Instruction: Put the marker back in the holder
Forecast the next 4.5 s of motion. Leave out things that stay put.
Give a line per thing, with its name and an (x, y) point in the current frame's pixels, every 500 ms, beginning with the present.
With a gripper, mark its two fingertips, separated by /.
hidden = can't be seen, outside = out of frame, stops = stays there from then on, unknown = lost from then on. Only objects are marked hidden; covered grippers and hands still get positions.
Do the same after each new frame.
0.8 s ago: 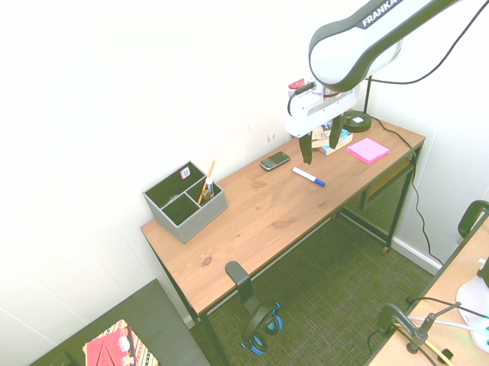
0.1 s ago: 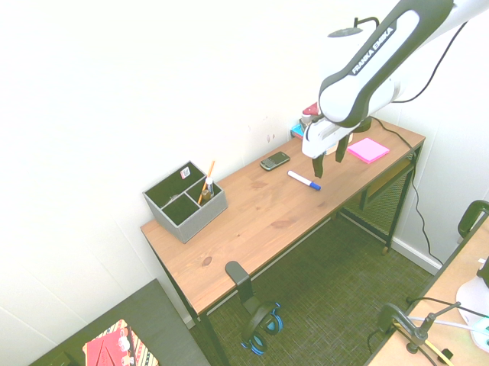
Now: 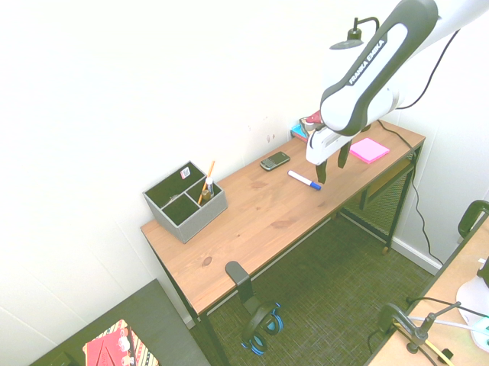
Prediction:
white marker with blue cap: (304, 181) (304, 181) (304, 181) (307, 179) (307, 177) (280, 176) (214, 192) (187, 205) (181, 212) (179, 218)
robot gripper: (322, 183)/(341, 168) (317, 190)/(332, 173) (306, 188)/(319, 175) (310, 185)/(317, 177) (309, 182)/(313, 178) (283, 181)/(288, 178) (212, 194)/(220, 193) (183, 207)/(191, 208) (176, 209)/(188, 212) (174, 209)/(190, 213)

